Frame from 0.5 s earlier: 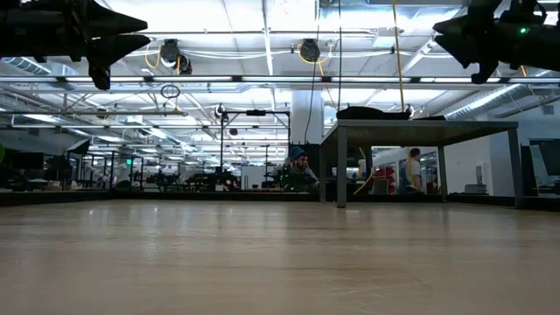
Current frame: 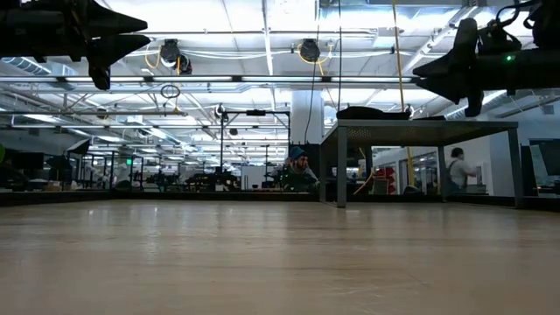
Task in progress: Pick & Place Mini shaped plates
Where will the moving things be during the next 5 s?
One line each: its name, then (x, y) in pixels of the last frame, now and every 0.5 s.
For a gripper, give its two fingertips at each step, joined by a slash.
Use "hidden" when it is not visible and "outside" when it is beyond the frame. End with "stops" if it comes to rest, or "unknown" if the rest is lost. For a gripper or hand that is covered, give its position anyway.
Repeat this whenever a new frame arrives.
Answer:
robot's left gripper: (151, 38)/(148, 25) (152, 38)/(148, 25) (158, 95)/(160, 87) (143, 101)/(147, 95) (131, 95)/(136, 89) stops
robot's right gripper: (413, 88)/(416, 97) (413, 109)/(418, 116) (413, 109)/(418, 115) (413, 111)/(418, 116) (415, 124)/(420, 127) stops

